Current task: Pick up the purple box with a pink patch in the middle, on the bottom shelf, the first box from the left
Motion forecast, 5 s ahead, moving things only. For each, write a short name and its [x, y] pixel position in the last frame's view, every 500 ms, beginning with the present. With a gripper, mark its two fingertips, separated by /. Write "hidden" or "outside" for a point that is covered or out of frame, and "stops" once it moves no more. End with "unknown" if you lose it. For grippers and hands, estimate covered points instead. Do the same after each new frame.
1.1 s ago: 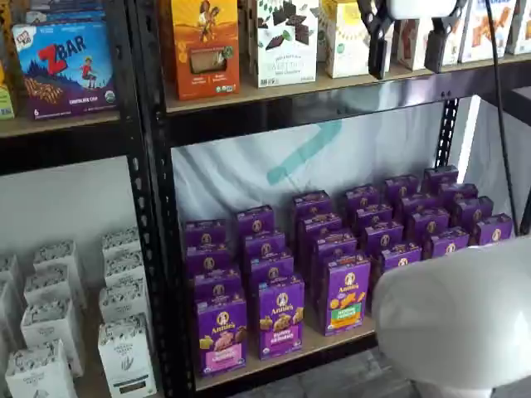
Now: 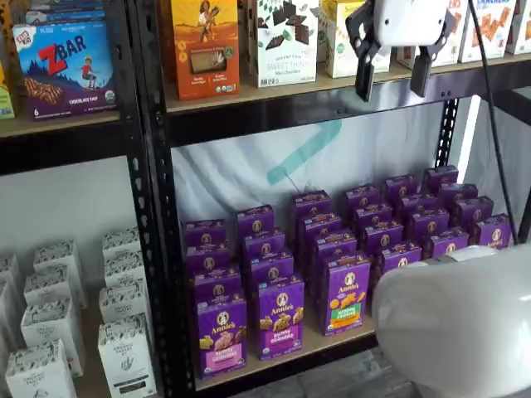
white robot gripper with black fingers: [365, 101]/[420, 96] [355, 135]/[408, 127] [341, 177]/[390, 169] [329, 218]/[375, 211] [320, 253]/[362, 245] [312, 282]/[352, 275] [305, 304]/[344, 296] [299, 321]/[338, 311] [288, 332]/[326, 323] [273, 339]/[311, 330] [257, 336]/[296, 328]

